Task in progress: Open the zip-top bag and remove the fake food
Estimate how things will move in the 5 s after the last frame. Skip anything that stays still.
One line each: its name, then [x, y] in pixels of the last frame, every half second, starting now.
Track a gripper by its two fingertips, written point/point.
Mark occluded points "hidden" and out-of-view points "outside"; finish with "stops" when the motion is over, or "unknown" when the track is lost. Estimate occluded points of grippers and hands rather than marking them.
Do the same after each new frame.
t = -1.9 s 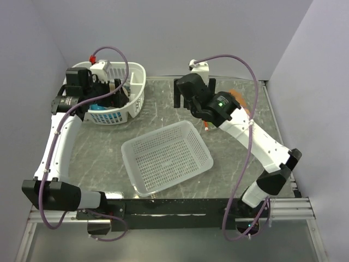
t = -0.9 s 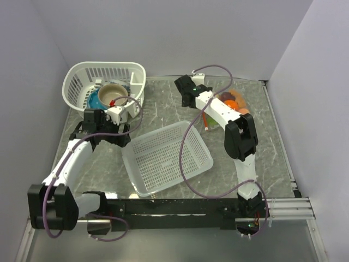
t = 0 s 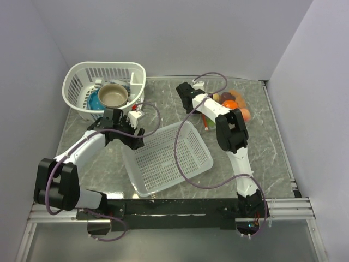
clear zip-top bag with orange zipper and fake food: [225, 109] [225, 109] [226, 108] [205, 100] [225, 82] [226, 78] [223, 79] [196, 84] [148, 110] [136, 127] [136, 140]
shallow white perforated tray: [167, 158] [167, 158] [167, 158] [167, 158] [172, 152] [191, 141] [195, 137] stops
yellow-orange fake fruit: hidden hidden hidden hidden hidden hidden hidden [178, 83] [150, 104] [134, 122] hidden
robot's left gripper: [134, 136]/[144, 145] [128, 138]/[138, 145] [126, 133]/[140, 142] [143, 126]/[151, 138] [153, 135]/[153, 136] [168, 131]/[170, 132] [170, 136]/[172, 135] [157, 119]/[170, 118] [105, 106]/[124, 125] [112, 119]/[127, 140] [121, 135]/[125, 144]
robot's right gripper: [197, 112]/[212, 112] [202, 113]/[209, 112] [208, 113]/[208, 113] [216, 91]/[216, 91] [226, 75]/[226, 75] [240, 66]/[240, 66] [236, 68]/[236, 68] [204, 71]/[204, 71] [157, 93]/[157, 93] [134, 124]/[134, 124] [127, 133]/[127, 133]

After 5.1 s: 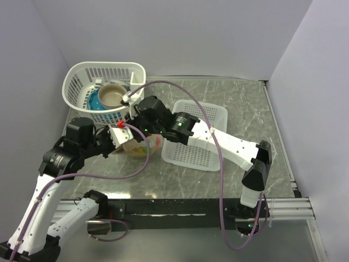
clear zip-top bag with orange zipper and fake food: [136, 143] [134, 154] [133, 155] [130, 155] [128, 156] [130, 160] [133, 164] stops
yellow-orange fake fruit: hidden [130, 150] [130, 151] [128, 150] [127, 150] [129, 156] [130, 158] [129, 158] [128, 155] [128, 154] [131, 156]
robot's left gripper: [123, 139]/[123, 140] [122, 143]/[122, 143] [121, 144]/[121, 144] [119, 144]/[119, 144] [119, 144]/[119, 144] [126, 136]/[131, 147] [148, 130]/[150, 139] [145, 137]/[148, 153] [146, 127]/[150, 143] [147, 132]/[148, 135] [145, 135]/[145, 137]
robot's right gripper: [127, 134]/[127, 134] [133, 140]/[148, 127] [154, 146]/[166, 132] [151, 143]/[159, 130] [147, 146]/[151, 137] [147, 147]/[147, 147] [146, 148]/[146, 148] [145, 143]/[145, 143] [142, 144]/[142, 144] [142, 144]/[142, 144] [144, 142]/[144, 142]

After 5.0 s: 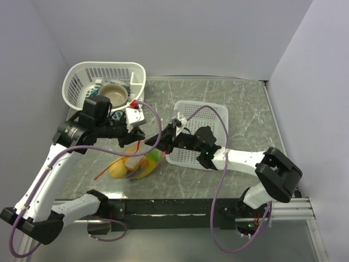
clear zip-top bag with orange zipper and fake food: [134, 162] [134, 162] [134, 162] [134, 162] [137, 158] [141, 147] [140, 151] stops
yellow-orange fake fruit: [131, 156] [130, 157] [130, 158] [130, 158] [131, 159] hidden [134, 147] stops
robot's left gripper: [144, 136]/[145, 137] [144, 137]/[145, 139] [145, 140]/[145, 141] [148, 144]/[148, 145] [147, 145]/[147, 148] [145, 134]/[147, 144] [146, 126]/[149, 137] [145, 126]/[147, 143] [148, 132]/[149, 138] [148, 136]/[148, 137] [146, 140]/[146, 142]
robot's right gripper: [145, 141]/[145, 141] [147, 148]/[151, 130] [144, 150]/[145, 138] [143, 149]/[143, 146] [149, 138]/[149, 138] [148, 137]/[148, 137] [143, 141]/[143, 141] [143, 142]/[143, 142] [143, 142]/[143, 142] [143, 141]/[143, 141] [148, 140]/[148, 140]

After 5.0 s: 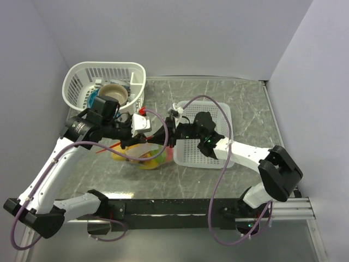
clear zip-top bag with orange zipper and fake food: [141, 153] [141, 152] [142, 148] [140, 147] [140, 152] [140, 152] [141, 154] [137, 150] [122, 140] [129, 150] [134, 157]
yellow-orange fake fruit: [136, 149] [138, 147] [138, 143] [136, 143] [136, 148] [136, 149] [139, 149] [136, 145] [126, 137] [134, 146] [143, 152]
robot's left gripper: [146, 140]/[146, 141] [129, 141]/[130, 143] [101, 147]/[101, 148] [101, 114]/[113, 131] [116, 130]/[124, 148] [120, 126]/[128, 144] [125, 132]/[132, 149] [125, 146]/[125, 146] [106, 115]/[106, 115] [126, 151]/[126, 151] [147, 155]/[147, 155]
robot's right gripper: [147, 140]/[147, 140] [153, 137]/[153, 137] [154, 128]/[154, 128] [144, 136]/[144, 136] [146, 140]/[146, 140] [147, 143]/[147, 143] [148, 145]/[148, 145] [151, 147]/[151, 147] [152, 143]/[152, 138] [155, 168]/[154, 164] [146, 166]/[148, 162]

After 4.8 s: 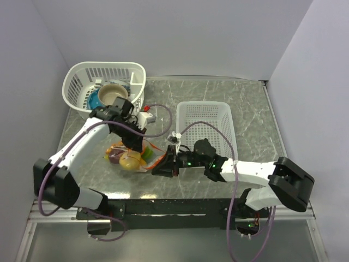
clear zip-top bag with orange zipper and fake food: [133, 156] [136, 159] [136, 161] [134, 165] [133, 166] [133, 167] [133, 166] [134, 165] [133, 162] [133, 164] [136, 160]
yellow-orange fake fruit: [139, 151] [148, 152] [147, 160] [147, 167] hidden hidden [151, 169] [151, 168] [152, 168] [154, 168] [187, 134]
robot's left gripper: [142, 152]/[142, 152] [144, 150]/[149, 159] [116, 137]/[126, 147] [114, 148]/[123, 156] [123, 150]/[131, 159] [123, 150]/[130, 159] [109, 145]/[122, 156] [123, 159]/[124, 160] [120, 150]/[125, 155] [119, 155]/[120, 156] [122, 146]/[122, 146]
robot's right gripper: [151, 172]/[152, 170] [145, 161]/[149, 156] [148, 164]/[161, 154] [147, 175]/[157, 162] [141, 172]/[152, 158] [143, 174]/[150, 165] [148, 176]/[155, 167] [150, 177]/[157, 167] [150, 177]/[157, 167] [153, 177]/[159, 166] [181, 141]/[192, 136]

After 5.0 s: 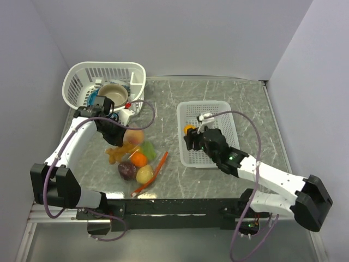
shallow white perforated tray: [208, 134] [208, 134] [204, 136] [194, 139] [212, 151] [234, 161] [232, 157] [229, 156] stops
yellow-orange fake fruit: [190, 130] [195, 148] [193, 153] [182, 156] [203, 156] [236, 157] [252, 166] [248, 170] [244, 166] [244, 164] [245, 168]
robot's left gripper: [122, 145]/[122, 145] [122, 147]/[122, 147] [113, 156]/[113, 156] [113, 154]/[113, 154] [113, 153]/[113, 153] [113, 152]/[113, 152] [112, 151]/[112, 151] [112, 152]/[112, 152] [112, 152]/[112, 152] [113, 152]/[113, 152] [117, 150]/[117, 150]
robot's right gripper: [184, 137]/[196, 133] [188, 135]/[206, 131] [168, 168]/[182, 155] [150, 179]/[161, 163] [169, 167]/[182, 157] [183, 163]/[200, 156] [183, 156]/[198, 151] [172, 125]/[190, 119] [159, 166]/[174, 154] [152, 184]/[164, 170] [144, 185]/[155, 169]

